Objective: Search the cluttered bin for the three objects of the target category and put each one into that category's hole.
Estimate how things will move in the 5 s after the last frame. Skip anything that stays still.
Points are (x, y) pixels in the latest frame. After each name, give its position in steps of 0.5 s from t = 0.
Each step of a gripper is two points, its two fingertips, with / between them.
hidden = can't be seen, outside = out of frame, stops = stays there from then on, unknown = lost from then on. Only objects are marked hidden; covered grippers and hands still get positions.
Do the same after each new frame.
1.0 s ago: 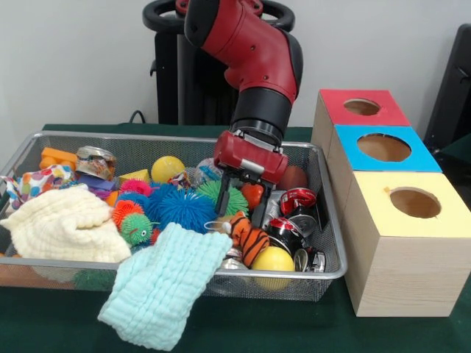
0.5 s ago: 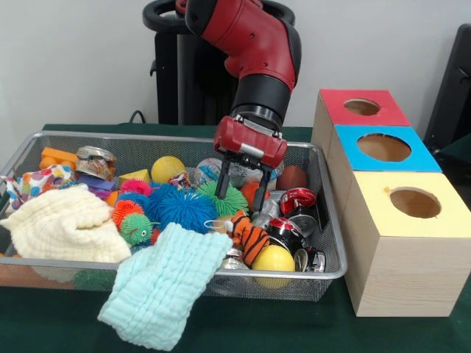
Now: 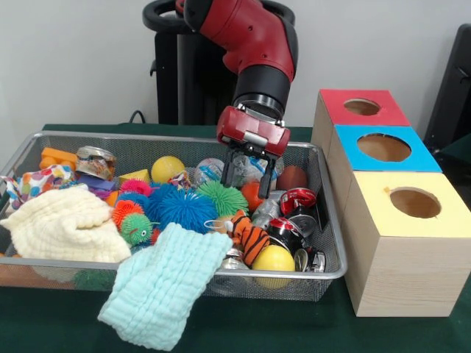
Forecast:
orange striped plush tiger: (247, 237) (247, 237) (247, 237) (248, 237) (249, 239) (248, 238) (251, 238) (254, 239) (256, 240) stops
gripper: (254, 193)/(227, 182) (255, 196)/(229, 187) (253, 208)/(227, 198) (234, 220)/(209, 211) (232, 235)/(206, 225) (230, 238)/(204, 228) (239, 237)/(214, 226) (253, 239)/(228, 228) (255, 242)/(229, 231) (256, 244)/(230, 233) (243, 241)/(242, 240)

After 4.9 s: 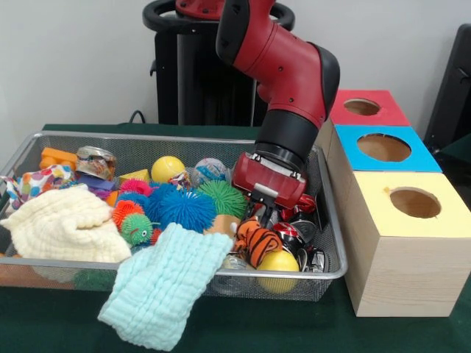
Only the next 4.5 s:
orange striped plush tiger: (258, 241) (257, 241) (268, 228) (282, 190) (300, 131) (369, 65) (360, 37) (334, 29) (324, 41) (330, 47)
gripper: (243, 240)/(242, 239) (242, 241)/(241, 241) (253, 235)/(251, 234) (269, 193)/(268, 192) (272, 141)/(270, 140) (349, 74)/(347, 73) (359, 38)/(357, 37) (308, 36)/(307, 36) (307, 48)/(306, 47) (316, 50)/(315, 50)

